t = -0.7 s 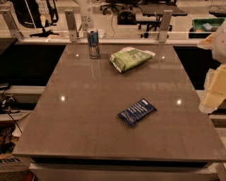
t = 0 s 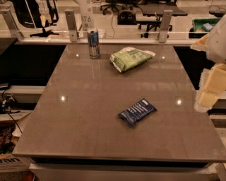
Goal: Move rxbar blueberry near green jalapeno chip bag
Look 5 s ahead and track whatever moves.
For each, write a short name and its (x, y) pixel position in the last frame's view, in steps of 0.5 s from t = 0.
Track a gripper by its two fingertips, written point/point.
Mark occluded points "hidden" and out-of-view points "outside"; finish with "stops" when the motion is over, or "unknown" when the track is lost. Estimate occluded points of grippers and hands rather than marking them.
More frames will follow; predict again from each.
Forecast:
robot gripper: (191, 47)/(199, 110) (176, 52)/(186, 111) (161, 57)/(174, 112) (150, 62)/(164, 114) (145, 69)/(161, 120) (141, 76)/(158, 126) (139, 81)/(155, 128) (138, 84)/(153, 129) (137, 88)/(150, 129) (135, 97)/(143, 124) (135, 100)/(141, 119)

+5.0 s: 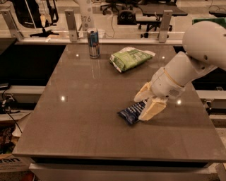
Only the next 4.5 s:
blue snack bar: (137, 111) (140, 110) (142, 106) (144, 99) (145, 89) (142, 80) (141, 72) (143, 71) (145, 70) (146, 70)
robot gripper: (135, 100)/(141, 119) (139, 99)/(143, 116) (142, 95)/(146, 111) (145, 89)/(148, 103) (145, 79)/(147, 92) (144, 70)/(145, 83) (144, 63)/(143, 75) (145, 59)/(144, 72) (147, 56)/(145, 69) (148, 54)/(146, 68)

